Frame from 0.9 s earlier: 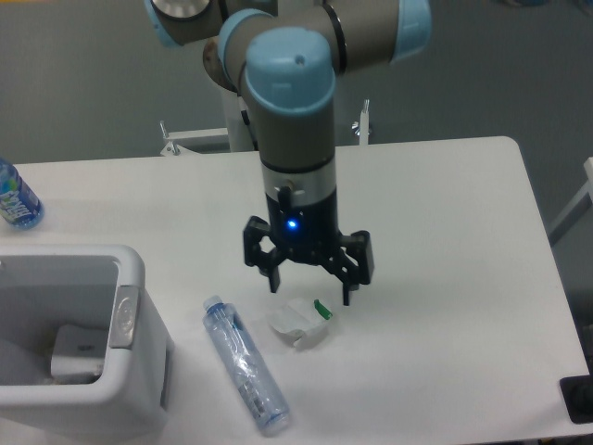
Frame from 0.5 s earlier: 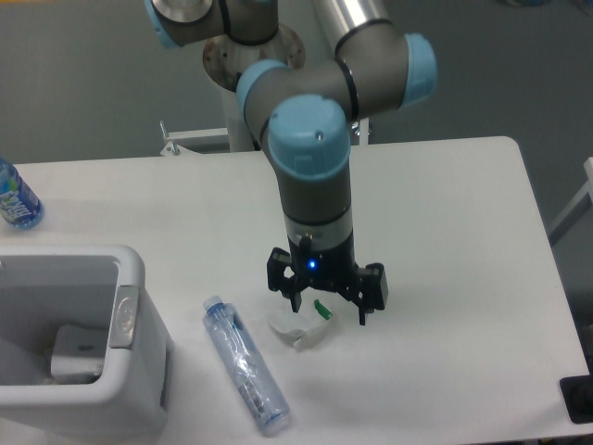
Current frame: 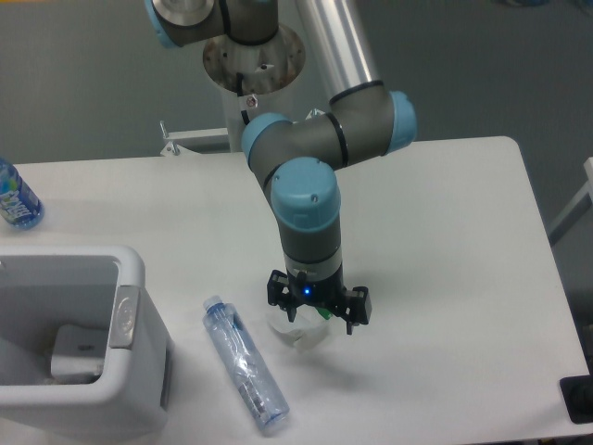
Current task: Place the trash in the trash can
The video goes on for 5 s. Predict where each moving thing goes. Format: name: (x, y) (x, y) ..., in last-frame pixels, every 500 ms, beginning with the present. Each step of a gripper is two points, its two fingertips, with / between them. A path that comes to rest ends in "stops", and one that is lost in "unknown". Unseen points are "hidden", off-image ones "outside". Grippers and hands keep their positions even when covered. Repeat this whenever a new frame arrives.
crumpled white wrapper: (299, 324) (298, 326) (298, 329) (306, 352) (231, 357) (125, 343) (86, 344) (89, 348) stops
gripper: (350, 329)/(297, 318) (340, 324)/(294, 309) (322, 324)/(317, 322) (338, 343)/(338, 343) (292, 337)/(292, 337) (95, 305)/(95, 305) (87, 296)/outside (206, 337)/(129, 342) (282, 381)/(223, 400) (302, 384)/(247, 404) (306, 396)/(255, 417)

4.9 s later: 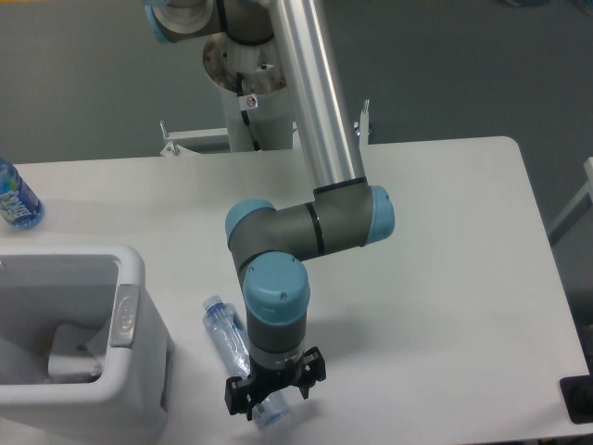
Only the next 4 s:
clear plastic bottle: (246, 366) (246, 366) (249, 363) (263, 357) (294, 356) (243, 361) (67, 365) (35, 358) (59, 360)
gripper: (306, 396)/(255, 417) (299, 395)/(250, 415) (288, 400)/(256, 414) (287, 399)/(261, 409) (366, 396)/(335, 411) (337, 385)/(285, 393) (30, 404)/outside (42, 383)/outside (241, 351)/(137, 352)

